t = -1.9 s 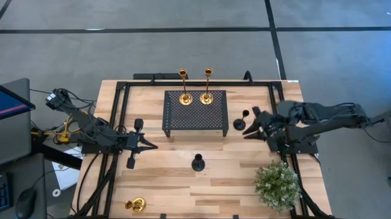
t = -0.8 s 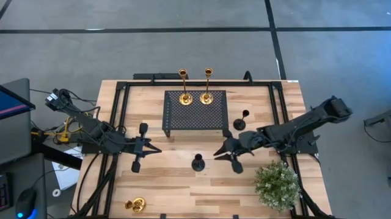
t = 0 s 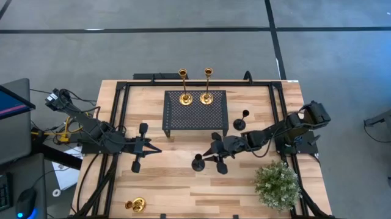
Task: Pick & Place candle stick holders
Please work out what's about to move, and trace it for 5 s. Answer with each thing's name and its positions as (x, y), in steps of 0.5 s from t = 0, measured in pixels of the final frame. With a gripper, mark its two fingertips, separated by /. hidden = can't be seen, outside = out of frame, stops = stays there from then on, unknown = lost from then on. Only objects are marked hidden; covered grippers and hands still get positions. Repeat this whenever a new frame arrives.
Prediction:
black candlestick holder: (198, 162) (198, 162) (199, 164) (207, 151) (215, 124) (219, 106) (220, 102) stops
robot's right gripper: (203, 160)/(203, 156) (198, 166)/(197, 158) (197, 161)/(197, 160) (205, 149)/(205, 148) (216, 119)/(216, 119) (219, 102)/(219, 102) (220, 98)/(220, 98) (220, 98)/(220, 98) (220, 100)/(220, 100) (220, 99)/(220, 99) (214, 99)/(214, 99)

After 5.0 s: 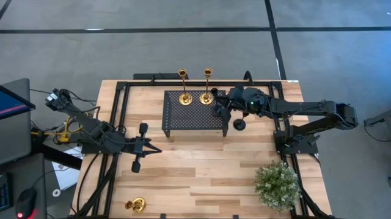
robot's right gripper: (214, 99)/(214, 99) (214, 100)/(214, 99) (216, 104)/(216, 103) (218, 103)/(220, 100) (231, 107)/(234, 100) (246, 120)/(249, 115) (247, 125)/(250, 120) (245, 121)/(248, 116) (242, 122)/(247, 117) (239, 119)/(242, 116) (241, 117)/(242, 117)

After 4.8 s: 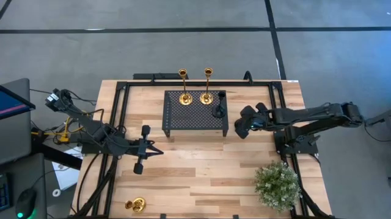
black candlestick holder: (243, 120) (231, 131) (219, 142) (207, 151) (197, 151) (192, 152) (191, 152) (188, 145) (178, 129) (171, 116) (173, 109)
robot's left gripper: (161, 151)/(161, 151) (164, 153)/(164, 154) (173, 145)/(173, 147) (182, 146)/(182, 154) (190, 146)/(190, 153) (193, 150)/(193, 157) (193, 152)/(193, 153) (190, 146)/(190, 146) (181, 128)/(181, 128) (169, 113)/(169, 113) (175, 107)/(175, 108)
robot's right gripper: (241, 118)/(241, 117) (238, 124)/(238, 124) (224, 143)/(224, 143) (207, 149)/(207, 149) (197, 150)/(197, 150) (191, 150)/(191, 150) (192, 151)/(192, 150) (206, 147)/(205, 144) (221, 148)/(221, 148) (220, 149)/(220, 149) (225, 149)/(225, 149)

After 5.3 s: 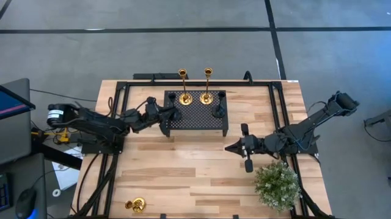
robot's left gripper: (176, 105)/(176, 105) (177, 104)/(177, 104) (177, 103)/(177, 103) (179, 103)/(179, 104) (177, 100)/(178, 103) (176, 99)/(178, 102) (175, 99)/(178, 102) (174, 97)/(180, 104) (173, 97)/(180, 107) (171, 97)/(178, 106) (165, 104)/(173, 115)

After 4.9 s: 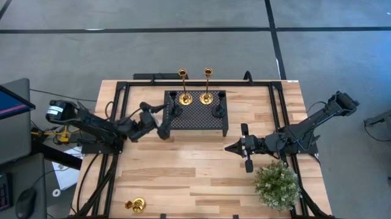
robot's left gripper: (167, 101)/(174, 111) (156, 128)/(161, 141) (143, 153)/(144, 159) (128, 167)/(128, 167) (109, 188)/(109, 188) (108, 181)/(108, 181) (107, 179)/(107, 179) (118, 197)/(118, 197) (126, 194)/(126, 194) (141, 190)/(141, 190) (134, 191)/(134, 191)

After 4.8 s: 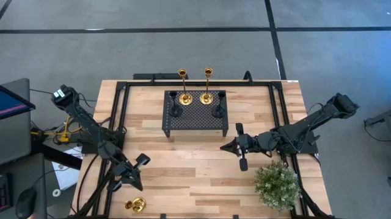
gold candlestick holder: (136, 205) (136, 205) (136, 205) (136, 205) (136, 205) (136, 205) (139, 205) (158, 206) (172, 203) (175, 199) (176, 195)
slender black candlestick holder: hidden hidden hidden hidden hidden hidden (142, 14) (147, 19) (154, 21) (163, 21) (171, 19)
robot's left gripper: (138, 192)/(138, 192) (125, 194)/(125, 194) (118, 203)/(118, 203) (115, 212)/(115, 212) (117, 212)/(117, 212) (117, 213)/(117, 213) (117, 214)/(117, 214) (140, 205)/(140, 205) (137, 211)/(137, 211) (150, 200)/(150, 200) (155, 197)/(155, 197)

